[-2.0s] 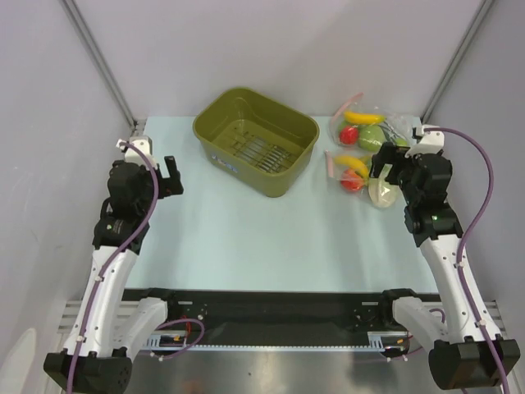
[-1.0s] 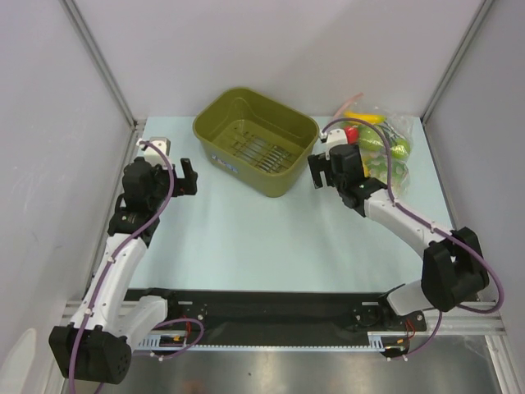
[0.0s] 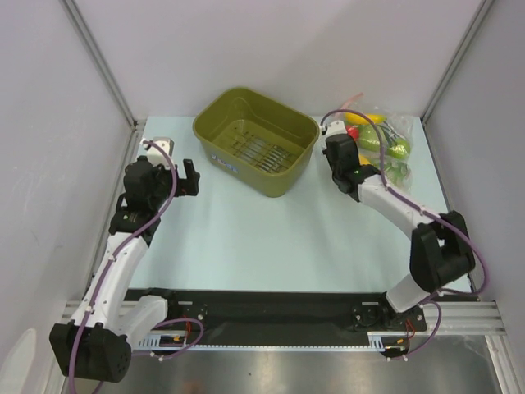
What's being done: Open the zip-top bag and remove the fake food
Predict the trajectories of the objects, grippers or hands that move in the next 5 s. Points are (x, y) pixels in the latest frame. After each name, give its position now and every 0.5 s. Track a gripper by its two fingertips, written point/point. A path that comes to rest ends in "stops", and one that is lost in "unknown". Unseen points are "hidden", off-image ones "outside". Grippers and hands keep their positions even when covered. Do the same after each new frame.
clear zip-top bag with pink zipper: (368, 176) (326, 185) (325, 203) (290, 220) (299, 218) (292, 234) (280, 238) (280, 240) (284, 239) stops
yellow toy banana: (358, 161) (322, 168) (307, 194) (275, 209) (283, 205) (277, 223) (273, 234) (273, 237) stops
red toy apple: hidden (325, 199) (341, 199) (307, 231) (317, 219) (307, 239) (300, 243) (298, 239) (298, 240) (299, 242) (300, 245)
small yellow toy fruit: hidden (302, 181) (312, 206) (268, 223) (280, 220) (268, 236) (260, 245) (258, 245) (256, 247) stops
white and green toy cabbage: (389, 181) (320, 210) (347, 218) (292, 255) (313, 239) (295, 261) (279, 263) (273, 263) stops
robot's left gripper: (169, 172)/(198, 174) (210, 176)/(235, 190) (237, 185)/(258, 204) (239, 184)/(258, 207) (245, 185)/(260, 203) (255, 191)/(259, 198) (261, 211)/(262, 212) (271, 220)/(271, 221) (269, 219)/(269, 221) (268, 224)/(268, 225) (269, 227)/(269, 228)
robot's right gripper: (346, 161)/(346, 161) (349, 156)/(349, 156) (326, 180)/(326, 180) (314, 188)/(314, 188) (313, 194)/(313, 194) (310, 202)/(310, 202) (307, 213)/(314, 201) (291, 220)/(297, 208) (283, 212)/(289, 197) (279, 216)/(284, 202) (271, 218)/(274, 204)

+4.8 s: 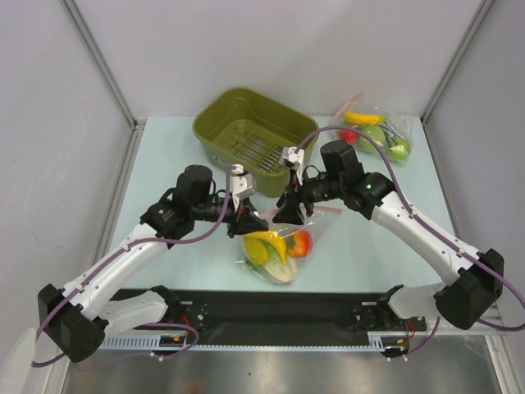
yellow toy banana: (272, 240) (274, 241) (277, 239) (280, 240) (282, 240) (282, 240) (282, 240) (282, 240) (282, 240) (282, 237) (278, 231)
red toy apple: (299, 244) (301, 249) (303, 250) (305, 252) (307, 254) (307, 254) (307, 254) (307, 254) (307, 254) (306, 252) (304, 250)
small yellow toy fruit: (256, 250) (257, 249) (260, 246) (263, 245) (264, 244) (264, 244) (264, 244) (264, 244) (264, 244) (263, 241) (261, 237)
robot's left gripper: (269, 226)/(269, 228) (269, 227)/(269, 228) (268, 217)/(271, 232) (270, 218)/(272, 231) (274, 223)/(274, 223) (274, 226)/(274, 226) (274, 226)/(274, 226) (274, 226)/(274, 226) (274, 227)/(274, 227) (271, 219)/(271, 219) (264, 206)/(264, 206)
robot's right gripper: (273, 219)/(277, 205) (267, 223)/(268, 215) (270, 222)/(270, 222) (279, 223)/(279, 223) (282, 222)/(282, 222) (276, 213)/(277, 205) (265, 219)/(266, 209) (264, 219)/(264, 212) (265, 217)/(265, 217) (269, 213)/(269, 213) (285, 208)/(285, 207)

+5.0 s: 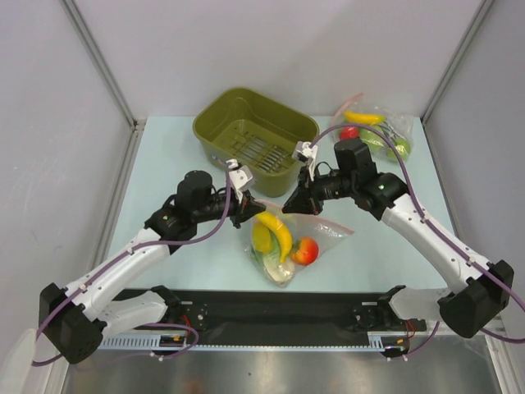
clear zip-top bag with pink zipper: (290, 240) (283, 228) (275, 220) (277, 224) (284, 228) (284, 229) (285, 230) (285, 229) (284, 230) stops
yellow toy banana: (279, 231) (270, 225) (265, 217) (266, 218) (272, 223) stops
red toy apple: (304, 250) (297, 246) (292, 234) (293, 235) (298, 239) (298, 239) (299, 240) (299, 239) (297, 237) stops
small yellow toy fruit: (262, 237) (258, 231) (254, 224) (254, 225) (257, 229) stops
white and green toy cabbage: (275, 262) (271, 256) (270, 247) stops
robot's left gripper: (264, 207)/(264, 207) (247, 191)/(247, 191) (235, 185)/(235, 185) (236, 189)/(236, 189) (251, 200)/(251, 200) (253, 202)/(253, 202) (254, 203)/(254, 203) (254, 203)/(255, 205) (238, 192)/(250, 201) (248, 211)/(260, 211) (245, 208)/(255, 207)
robot's right gripper: (283, 208)/(283, 208) (299, 204)/(299, 204) (314, 200)/(314, 200) (320, 205)/(320, 204) (310, 193)/(318, 183) (294, 199)/(300, 188) (288, 203)/(293, 194) (288, 203)/(288, 203) (281, 205)/(281, 205) (276, 210)/(276, 210) (280, 199)/(280, 199)

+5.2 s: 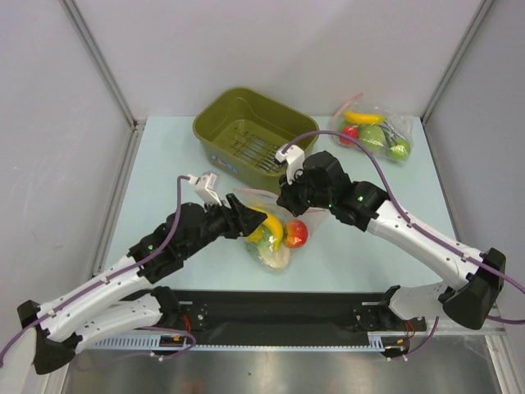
clear zip-top bag with pink zipper: (280, 228) (277, 232) (277, 235) (290, 228) (290, 224) (283, 223) (285, 223) (288, 224) (290, 225) (287, 223) (282, 223)
yellow toy banana: (272, 225) (272, 229) (271, 234) (280, 230) (280, 220) (271, 213) stops
red toy apple: (295, 233) (293, 236) (293, 244) (301, 242) (308, 235) (303, 231) (303, 231) (303, 231) (302, 232) (294, 231) (291, 230)
small yellow toy fruit: (255, 231) (253, 235) (253, 236) (263, 230) (272, 224) (273, 221) (274, 219) (275, 220) (275, 221) (277, 221) hidden
white and green toy cabbage: (272, 250) (272, 252) (271, 255) (278, 252) (291, 241) (299, 235) (299, 235) (299, 235) (299, 235) (298, 231) (295, 227)
robot's left gripper: (252, 215)/(266, 214) (253, 214)/(267, 213) (258, 213)/(259, 212) (297, 203)/(297, 203) (294, 202)/(294, 202) (243, 223)/(244, 223) (237, 205)/(252, 207) (263, 217)/(279, 219) (258, 222)/(275, 222) (257, 215)/(274, 212) (254, 217)/(271, 213)
robot's right gripper: (278, 202)/(278, 202) (270, 210)/(270, 210) (271, 210)/(271, 210) (314, 185)/(314, 185) (327, 181)/(327, 181) (285, 201)/(285, 201) (277, 204)/(277, 204) (275, 204)/(275, 204) (273, 209)/(273, 209) (281, 204)/(297, 196) (287, 197)/(299, 193)

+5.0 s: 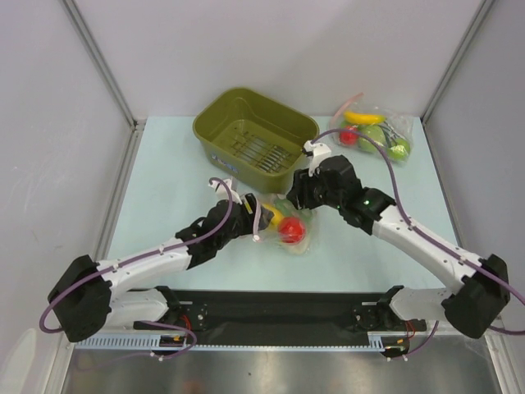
clear zip-top bag with pink zipper: (282, 222) (281, 224) (279, 229) (281, 231) (277, 232) (276, 234) (275, 236) (285, 232) (289, 230) stops
yellow toy banana: (270, 214) (267, 217) (266, 220) (268, 218) (263, 220) (265, 222) (266, 224) (258, 218) (250, 208) (239, 187) (236, 164)
red toy apple: (291, 230) (289, 231) (280, 241) (275, 244) (266, 248) (266, 252) (266, 254) (271, 242) (275, 236) (276, 232) (277, 228)
small yellow toy fruit: hidden hidden hidden (275, 217) (272, 218) (273, 220) (274, 222) (281, 220) (285, 218) (288, 217) (290, 216)
white and green toy cabbage: (295, 227) (295, 227) (295, 234) (297, 239) (293, 238) (293, 242) (292, 245) (302, 242) (306, 240) stops
robot's left gripper: (255, 217)/(271, 213) (253, 221)/(270, 215) (254, 224)/(270, 217) (269, 221)/(275, 218) (262, 222)/(268, 219) (264, 227)/(270, 224) (265, 228)/(271, 225) (257, 217)/(262, 215) (251, 214)/(256, 212) (243, 206)/(247, 204) (239, 161)/(245, 160)
robot's right gripper: (288, 196)/(300, 192) (283, 212)/(288, 211) (281, 224)/(282, 224) (282, 229)/(283, 229) (307, 214)/(308, 214) (304, 228)/(312, 225) (306, 232)/(306, 232) (324, 226)/(324, 226) stops

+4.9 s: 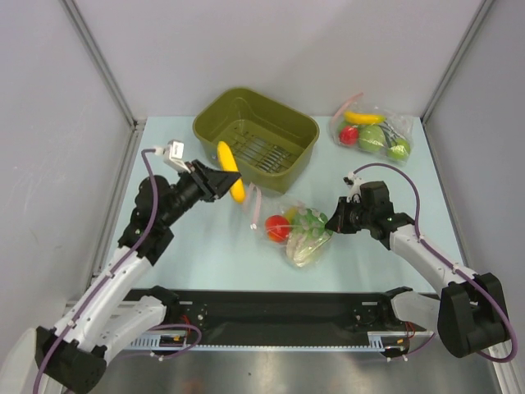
clear zip-top bag with pink zipper: (290, 227) (290, 227) (290, 227) (290, 227) (290, 227) (291, 227) (292, 232) (294, 236) (296, 240) stops
yellow toy banana: (231, 171) (258, 136) (276, 147) (280, 154) stops
red toy apple: (277, 228) (277, 228) (277, 228) (277, 228) (277, 228) (277, 229) (277, 237) (279, 244) (281, 252) (278, 255) (267, 251)
small yellow toy fruit: (290, 216) (290, 216) (290, 216) (290, 216) (290, 216) (290, 216) (288, 220) (286, 225) (287, 229) stops
robot's left gripper: (233, 174)/(239, 173) (258, 136)/(264, 134) (263, 135)/(283, 133) (237, 143)/(249, 145) (236, 193)/(247, 195) (248, 204)/(258, 208) (262, 221)/(270, 228) (264, 234)/(276, 246) (274, 243)/(287, 259) (277, 248)/(286, 259) (262, 244)/(274, 255)

